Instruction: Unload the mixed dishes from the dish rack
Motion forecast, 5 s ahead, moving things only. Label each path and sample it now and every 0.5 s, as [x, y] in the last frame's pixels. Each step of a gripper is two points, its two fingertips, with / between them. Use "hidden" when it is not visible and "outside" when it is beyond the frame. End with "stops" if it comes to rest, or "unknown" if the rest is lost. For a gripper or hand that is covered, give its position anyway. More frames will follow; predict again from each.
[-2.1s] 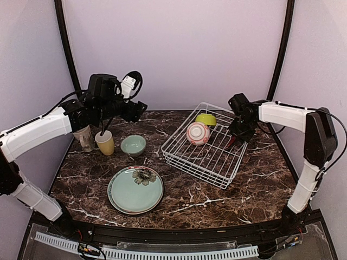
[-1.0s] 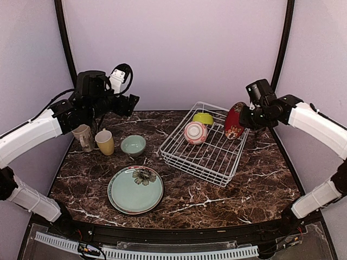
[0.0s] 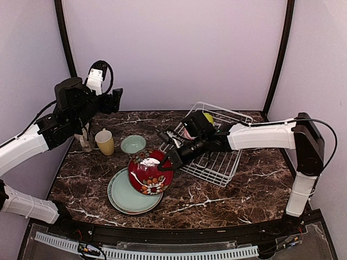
red floral plate: [150, 172] [142, 180] [137, 183] [137, 185] stops
robot's left gripper: [101, 86]/[122, 90] [102, 86]/[123, 91] [105, 88]/[125, 94] [107, 90]/[127, 95] [108, 90]/[129, 96] stops
robot's right gripper: [159, 169]/[160, 168] [149, 178]/[151, 178] [143, 181]/[147, 180] [142, 187]/[153, 181] [141, 179]/[156, 169] [152, 153]/[169, 142] [189, 126]/[207, 126] [190, 127]/[208, 126] [184, 133]/[201, 124] [189, 135]/[201, 125] [190, 133]/[198, 126]

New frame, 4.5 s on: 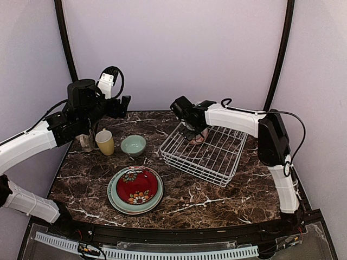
red and white patterned bowl: [197, 133] [197, 133] [196, 135] [195, 139] [197, 142] [199, 140] [200, 136] [198, 134] [197, 134] [198, 135] [180, 118]
robot's left gripper: [108, 91]/[130, 97] [108, 91]/[130, 97] [108, 91]/[130, 97] [109, 90]/[130, 96] [114, 91]/[135, 98] [142, 100]/[159, 106] [179, 129]/[188, 122] [190, 134]/[195, 125] [198, 127]/[199, 126] [201, 135]/[202, 133] [188, 109]/[190, 109]
robot's right gripper: [189, 135]/[200, 125] [190, 133]/[198, 126] [190, 134]/[199, 128] [190, 136]/[199, 131] [197, 134]/[206, 132] [201, 136]/[210, 138] [204, 128]/[210, 132] [203, 125]/[209, 129] [202, 126]/[207, 130] [211, 122]/[222, 127] [217, 127]/[232, 130]

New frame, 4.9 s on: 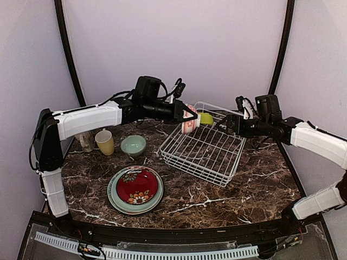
red and white patterned bowl: [190, 119] [139, 113] [127, 123] [130, 136] [132, 143] stops
robot's left gripper: [195, 117]/[196, 117] [147, 108]/[149, 109] [137, 128]/[139, 129] [138, 142]/[140, 143] [137, 145]/[141, 147] [137, 141]/[145, 147] [135, 130]/[145, 136] [134, 127]/[145, 133] stops
robot's right gripper: [217, 126]/[232, 129] [220, 123]/[236, 127] [220, 114]/[234, 117] [219, 114]/[233, 117] [218, 112]/[232, 116] [211, 117]/[226, 121] [198, 123]/[216, 114] [202, 127]/[215, 114] [203, 124]/[213, 112] [204, 117]/[213, 108] [205, 118]/[210, 111]

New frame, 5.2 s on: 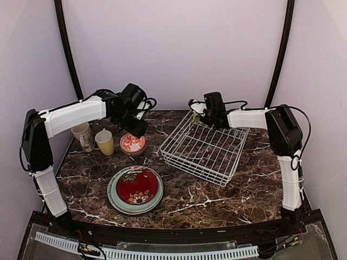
lime green bowl: [203, 118] [204, 118] [206, 115] [209, 109] [202, 107] [193, 122] [182, 124] [167, 128] [158, 132] [155, 133] [148, 134]
robot's left gripper: [134, 127]/[144, 134] [135, 130]/[145, 136] [135, 131]/[145, 137] [135, 131]/[145, 137] [141, 128]/[155, 135] [152, 127]/[166, 132] [155, 127]/[168, 130] [149, 125]/[158, 128] [149, 129]/[153, 130] [148, 130]/[149, 130] [138, 127]/[139, 128]
robot's right gripper: [204, 114]/[208, 108] [202, 111]/[204, 107] [204, 108]/[204, 107] [211, 101]/[212, 101] [213, 97]/[213, 97] [204, 118]/[205, 118] [191, 119]/[192, 119] [178, 122]/[178, 122] [170, 124]/[170, 124] [165, 125]/[172, 121] [168, 120]/[183, 114]

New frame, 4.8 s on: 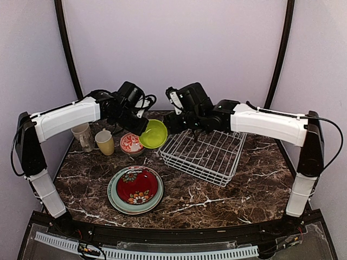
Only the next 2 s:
lime green bowl: [153, 134] [139, 133] [134, 137] [133, 140] [133, 141]
robot's left gripper: [143, 129]/[144, 130] [128, 128]/[129, 128] [124, 133]/[125, 134] [122, 132]/[128, 134] [113, 111]/[128, 115]
robot's right gripper: [165, 122]/[180, 116] [170, 124]/[186, 117] [175, 123]/[191, 116] [179, 121]/[196, 115] [203, 113]/[225, 107]

